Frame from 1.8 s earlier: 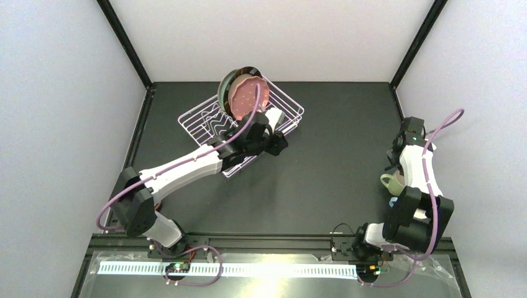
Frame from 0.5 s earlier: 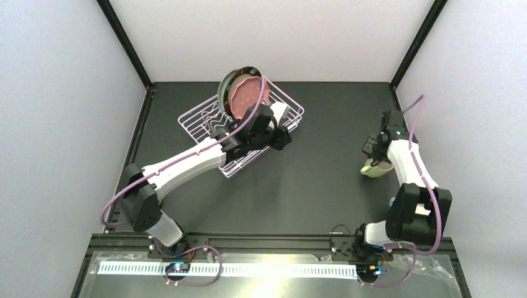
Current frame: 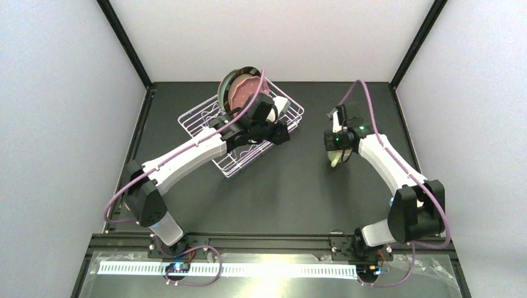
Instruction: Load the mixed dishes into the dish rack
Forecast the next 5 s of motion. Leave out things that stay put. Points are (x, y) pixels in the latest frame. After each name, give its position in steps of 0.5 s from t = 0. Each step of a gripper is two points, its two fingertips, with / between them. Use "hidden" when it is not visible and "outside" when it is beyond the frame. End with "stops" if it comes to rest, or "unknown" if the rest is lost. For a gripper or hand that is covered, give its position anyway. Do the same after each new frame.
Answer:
light green mug: (338, 154) (313, 162) (303, 173) (302, 172) (302, 171) (302, 168) stops
left gripper: (289, 136)/(285, 142) (276, 136)/(274, 141) (268, 136)/(267, 141) (265, 139)/(264, 143) (266, 140)/(265, 144) (268, 142)/(266, 145) (275, 149)/(273, 153) (284, 158)/(282, 162) (290, 155)/(287, 159) (296, 154)/(293, 158) (300, 156)/(296, 161)
right gripper: (329, 149)/(335, 151) (303, 160)/(310, 161) (294, 173)/(300, 172) (292, 173)/(299, 171) (292, 172)/(299, 170) (292, 167)/(300, 166) (298, 162)/(305, 162) (306, 168)/(311, 166) (307, 170)/(313, 168) (310, 169)/(315, 166) (311, 170)/(316, 167)

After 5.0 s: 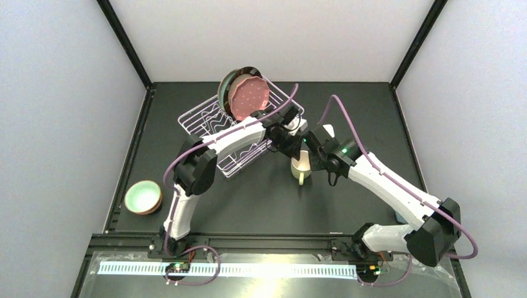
light green mug: (301, 167) (304, 165) (306, 155) (308, 135) (306, 126) (305, 127) (302, 127) (301, 130) (300, 132) (298, 128) (285, 119)
left gripper: (300, 156)/(296, 161) (301, 155)/(296, 160) (305, 145)/(299, 151) (307, 128)/(302, 134) (306, 120)/(300, 127) (304, 120)/(298, 127) (302, 118)/(296, 126) (300, 116)/(295, 123) (299, 117)/(294, 123) (285, 105)/(282, 114) (266, 108)/(262, 115)
right gripper: (311, 170)/(316, 167) (314, 170)/(319, 168) (316, 170)/(321, 168) (314, 166)/(320, 164) (311, 161)/(317, 159) (308, 158)/(314, 156) (304, 154)/(310, 153) (301, 152)/(306, 151) (300, 152)/(306, 151) (298, 148)/(304, 147) (286, 135)/(291, 136)

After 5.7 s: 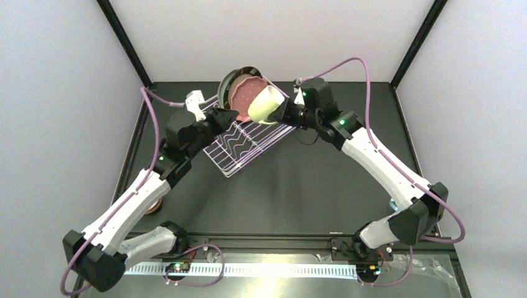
light green mug: (266, 105) (258, 102) (251, 99) (244, 97) (243, 99) (243, 99) (244, 99) (246, 98) stops
right gripper: (268, 117)/(273, 120) (261, 114)/(265, 118) (254, 110)/(257, 115) (248, 108)/(251, 114) (247, 111)/(251, 117) stops

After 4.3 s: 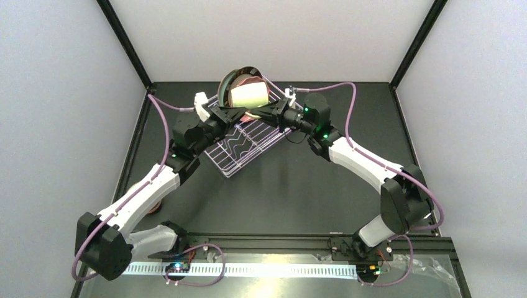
right gripper: (249, 109)/(253, 116) (249, 111)/(253, 118) (249, 116)/(252, 122) (248, 120)/(251, 127) (248, 118)/(252, 125) (249, 116)/(253, 123) (250, 114)/(254, 120) (251, 111)/(255, 117) stops

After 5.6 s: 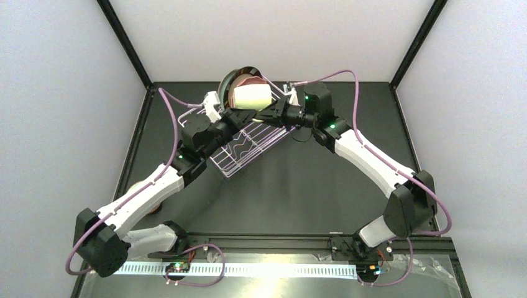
light green mug: (252, 98) (253, 96) (252, 100) (249, 104) (239, 108) (225, 110) (212, 112) (202, 114) (200, 117) (198, 120) (198, 121)
left gripper: (255, 109)/(254, 114) (255, 109)/(253, 114) (255, 113)/(252, 118) (251, 116)/(249, 121) (240, 117)/(243, 122) (226, 118)/(232, 122) (216, 116)/(223, 122) (209, 116)/(216, 121) (206, 117)/(213, 123) stops
right gripper: (255, 114)/(258, 121) (254, 115)/(258, 121) (254, 119)/(257, 125) (253, 123)/(256, 129) (254, 123)/(254, 131) (260, 123)/(260, 130) (269, 127)/(270, 133) (278, 131)/(278, 136) stops

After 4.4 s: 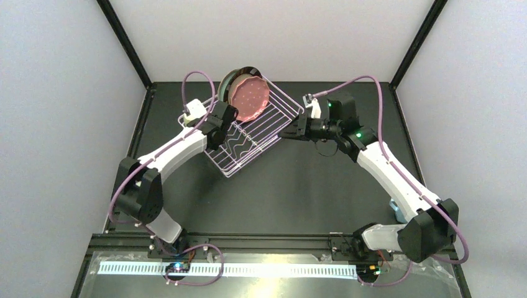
left gripper: (204, 119)/(211, 124) (203, 119)/(210, 125) (202, 120)/(209, 126) (202, 120)/(208, 126) (202, 121)/(209, 127) (201, 122)/(209, 128) (201, 122)/(211, 128) (202, 122)/(212, 128) (203, 122)/(213, 128) (201, 126)/(211, 133) (216, 132)/(226, 137)
right gripper: (278, 133)/(279, 137) (278, 133)/(279, 137) (278, 132)/(279, 137) (279, 132)/(280, 137) (279, 132)/(280, 137) (279, 132)/(280, 136) (280, 131)/(281, 136) (283, 131)/(283, 135) (285, 130)/(286, 134) (285, 73)/(286, 77) (281, 54)/(282, 58)

